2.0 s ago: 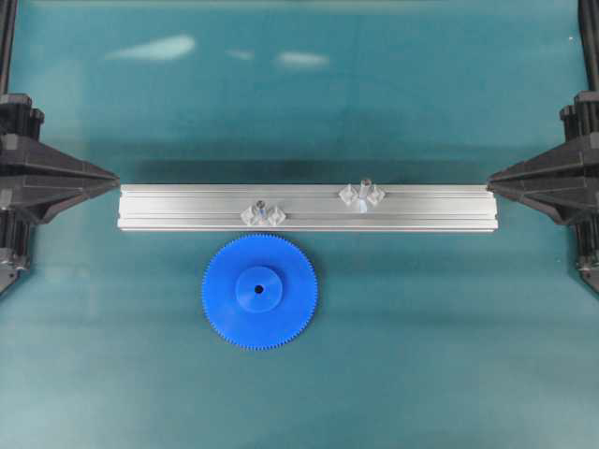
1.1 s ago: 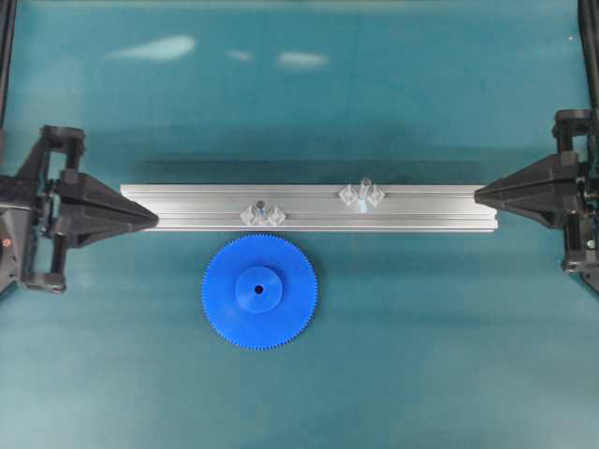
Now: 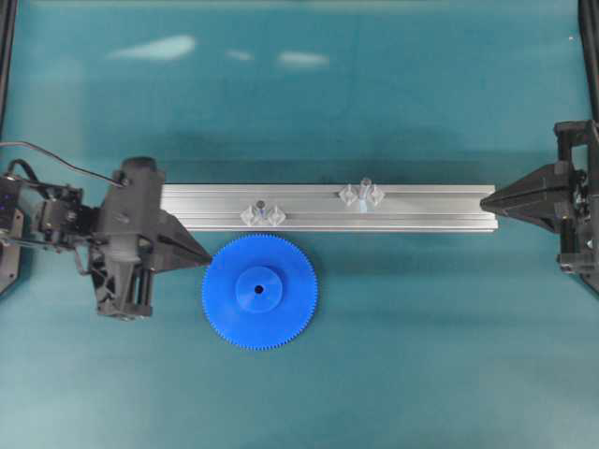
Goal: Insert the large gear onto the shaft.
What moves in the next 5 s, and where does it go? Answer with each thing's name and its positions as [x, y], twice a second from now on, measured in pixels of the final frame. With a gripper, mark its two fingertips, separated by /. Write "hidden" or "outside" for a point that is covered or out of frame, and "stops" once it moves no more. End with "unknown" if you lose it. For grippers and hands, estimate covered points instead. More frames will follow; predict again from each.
left gripper: [212, 258]/[212, 262] [237, 268]/[236, 272] [255, 275]/[254, 279] [261, 278]/[260, 282] [264, 281]/[263, 285] [264, 281]/[263, 286] [265, 280]/[264, 287] [267, 261]/[262, 307] [267, 254]/[261, 317] [265, 257]/[259, 318] [264, 260]/[258, 320]

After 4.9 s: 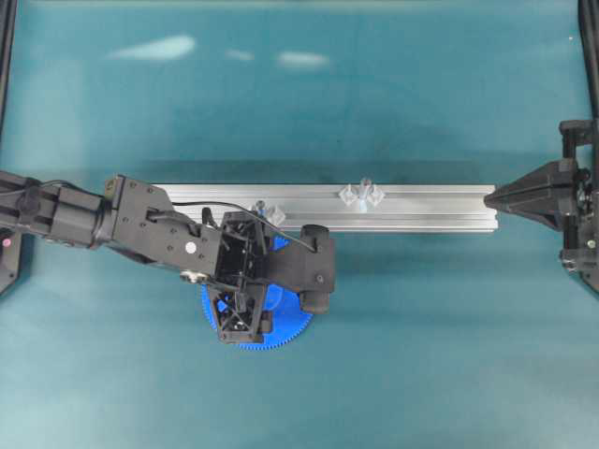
large blue gear: [259, 291] [259, 291] [259, 291] [259, 292] [259, 291] [262, 291] [269, 287] [283, 269] [302, 240] [328, 213] [354, 194]
left gripper: [264, 260]/[258, 320] [263, 261]/[258, 319] [262, 265]/[257, 315] [261, 268]/[257, 312] [262, 268]/[257, 312] [265, 267]/[260, 312] [273, 261]/[267, 307] [287, 242]/[280, 289] [306, 212]/[299, 260] [333, 184]/[325, 232] [360, 165]/[352, 213]

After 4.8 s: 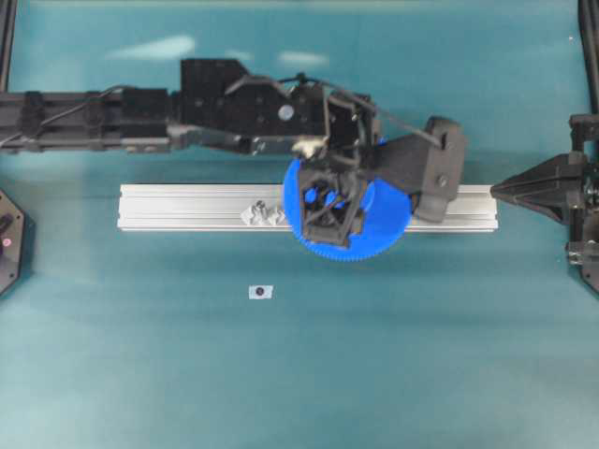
large blue gear: [348, 196] [364, 191] [372, 185] [368, 181] [367, 180] [367, 180] [367, 180] [367, 180] [367, 181] [364, 189] [363, 192]
left gripper: [354, 167]/[345, 215] [370, 162]/[361, 209] [379, 156]/[369, 202] [374, 152]/[365, 199] [373, 151]/[364, 198] [373, 151]/[364, 198] [373, 151]/[364, 197] [373, 151]/[364, 198] [373, 152]/[364, 198] [370, 160]/[362, 204] [369, 162]/[361, 207]

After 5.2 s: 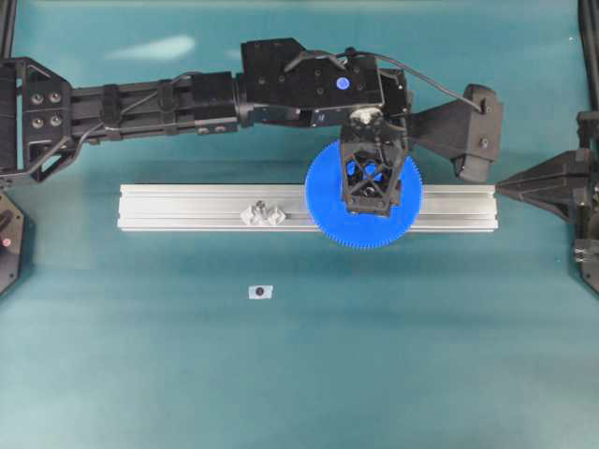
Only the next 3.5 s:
left gripper: [369, 162]/[361, 208] [368, 158]/[364, 208] [367, 155]/[367, 208] [361, 147]/[367, 202] [354, 146]/[360, 203] [343, 149]/[351, 206] [317, 153]/[325, 210] [298, 156]/[305, 213]

